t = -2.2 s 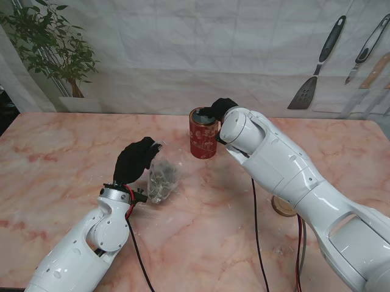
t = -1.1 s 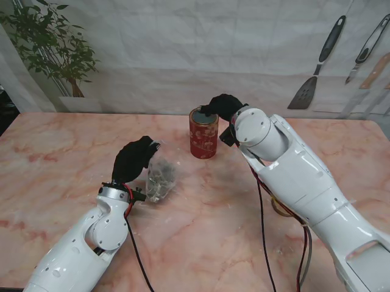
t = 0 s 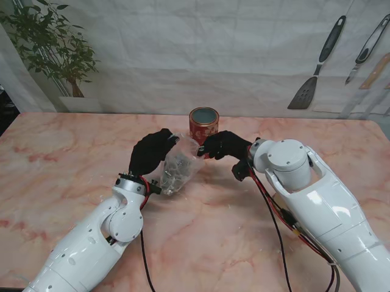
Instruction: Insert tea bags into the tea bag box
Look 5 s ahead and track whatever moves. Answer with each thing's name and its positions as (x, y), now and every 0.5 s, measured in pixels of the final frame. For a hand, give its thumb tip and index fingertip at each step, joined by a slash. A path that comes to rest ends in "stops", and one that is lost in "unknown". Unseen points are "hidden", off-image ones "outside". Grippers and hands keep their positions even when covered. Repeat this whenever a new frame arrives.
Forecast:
clear plastic bag of tea bags: (180, 164) (187, 170) (190, 173) (193, 177) (195, 179) (194, 176) (196, 170) (199, 163) (197, 163) (190, 165) (180, 165)
pyramid tea bag: hidden hidden hidden hidden (200, 171) (199, 168) (200, 163) (201, 157) (203, 152) (205, 148) (209, 142)
left robot hand: (177, 139)/(172, 135) (193, 145)/(187, 141) (200, 150)/(194, 145) (205, 154)/(199, 148) (207, 155)/(202, 150) (203, 152)/(198, 147) (197, 149)/(192, 144) (192, 147)/(187, 143) (190, 146)/(185, 141) (184, 143)/(178, 139) (175, 140)/(170, 136)
right robot hand: (200, 150)/(199, 155) (199, 152)/(196, 157) (199, 156)/(196, 161) (202, 159)/(199, 164) (203, 161)/(200, 166) (203, 158)/(200, 163) (204, 155)/(203, 159) (206, 150)/(205, 154) (207, 145)/(208, 150) (208, 141)/(210, 145) (212, 135)/(214, 139)

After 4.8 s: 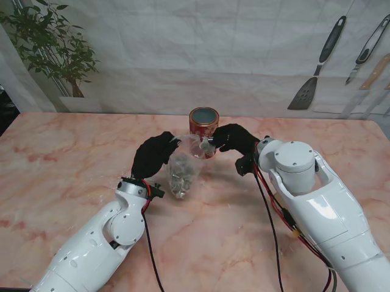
clear plastic bag of tea bags: (185, 165) (174, 166) (170, 168) stops
pyramid tea bag: (207, 146) (213, 135) (214, 119) (210, 113) (206, 110) (204, 110) (205, 112) (206, 114) (205, 114) (203, 116) hidden
left robot hand: (179, 141)/(174, 137) (169, 139)/(163, 136) (166, 141)/(160, 137) stops
right robot hand: (209, 139)/(211, 143) (216, 129)/(218, 133) (218, 114)/(219, 118) (213, 107)/(215, 111) (208, 103)/(210, 107) (207, 102)/(208, 106) (207, 105)/(209, 108) (208, 108)/(211, 111) (207, 107)/(210, 110) (209, 111)/(205, 105) (211, 111)/(207, 103)

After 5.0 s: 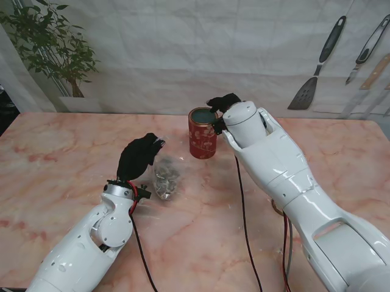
clear plastic bag of tea bags: (168, 169) (169, 167) (174, 166) (182, 161) (180, 166) (179, 169) (181, 167) (180, 169) (182, 170) (183, 171) (185, 170)
pyramid tea bag: (166, 169) (167, 168) (171, 167) (179, 164) (179, 169) (180, 172) (181, 170) (181, 172) (183, 173) (185, 173) (186, 172)
left robot hand: (163, 142)/(158, 138) (166, 141)/(160, 137) (170, 139)/(165, 136) (180, 137)/(174, 134) (191, 139)/(186, 134) (199, 139)/(193, 134) (197, 138)/(192, 133) (200, 138)/(194, 133) (201, 140)/(196, 134) stops
right robot hand: (211, 111)/(207, 103) (206, 114)/(205, 119) (200, 133)/(199, 139) (197, 141)/(195, 146) (193, 143)/(190, 148) (193, 149)/(190, 156) (191, 149)/(188, 155) (192, 152)/(189, 160) (194, 154)/(191, 162) stops

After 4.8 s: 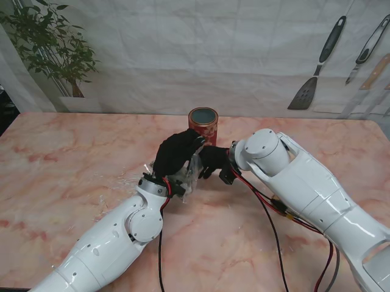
clear plastic bag of tea bags: (184, 172) (186, 167) (189, 165) (190, 165) (189, 167) (188, 171) (189, 173) (188, 172) (190, 169) (193, 164) (196, 160)
pyramid tea bag: (185, 173) (187, 170) (189, 168) (190, 168) (189, 170) (189, 173) (191, 173) (191, 172) (193, 167) (197, 155) (202, 143)
left robot hand: (204, 140)/(199, 134) (203, 137)/(197, 132) (202, 137)/(197, 132) (202, 137)/(196, 133) (202, 138)/(196, 133) (201, 138)/(196, 133) (202, 138)/(197, 133) (204, 138)/(199, 133) (203, 136)/(197, 131) (199, 134)/(193, 130) (196, 134)/(191, 129)
right robot hand: (196, 156)/(192, 163) (196, 152)/(193, 159) (198, 149)/(196, 155) (199, 148)/(197, 154) (198, 150)/(195, 157) (197, 156)/(195, 163) (199, 158)/(196, 165) (199, 157)/(196, 164) (200, 154)/(199, 160) (204, 143)/(204, 148) (208, 132)/(208, 137)

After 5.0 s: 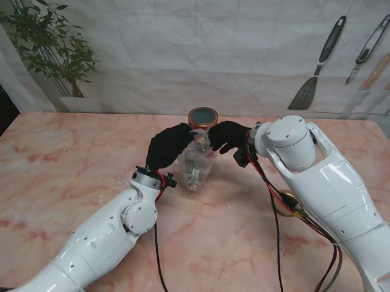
clear plastic bag of tea bags: (196, 160) (194, 159) (193, 158) (189, 160) (183, 162) (180, 163) stops
pyramid tea bag: (202, 143) (207, 135) (211, 126) (215, 114) (215, 105) (214, 95) (210, 85) (206, 83) (206, 96) (206, 106) (204, 107)
left robot hand: (196, 134)/(191, 129) (193, 131)/(188, 127) (190, 130)/(185, 126) (186, 131)/(181, 127) (180, 133)/(175, 129) (176, 134)/(171, 131) (174, 134)/(170, 131) stops
right robot hand: (208, 132)/(208, 137) (213, 123)/(213, 129) (218, 114)/(218, 120) (223, 104)/(222, 109) (223, 97)/(222, 102) (221, 88)/(220, 93) (217, 78)/(216, 83) (213, 77)/(212, 82) (213, 90)/(212, 94) (212, 100)/(212, 104) (210, 100)/(210, 105)

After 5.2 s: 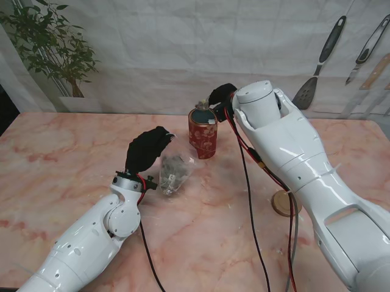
clear plastic bag of tea bags: (177, 164) (175, 164) (174, 164) (174, 164) (174, 164) (173, 164) (173, 164) (172, 163) (169, 163) (168, 162) (155, 159)
left robot hand: (173, 136)/(168, 132) (171, 135)/(166, 131) (171, 135)/(166, 132) (172, 136)/(167, 133) (172, 136)/(167, 132) (172, 135)/(167, 132) (172, 135)/(167, 131) (171, 134)/(166, 131) (169, 135)/(163, 131) (166, 135)/(161, 131) (153, 130)/(148, 127)
right robot hand: (209, 99)/(208, 103) (206, 94)/(205, 98) (208, 96)/(207, 99) (216, 109)/(215, 105) (222, 113)/(222, 112) (229, 118)/(230, 119) (238, 134)/(240, 135) (247, 160)/(249, 150) (250, 174)/(251, 158) (251, 181)/(252, 164) (249, 182)/(249, 165)

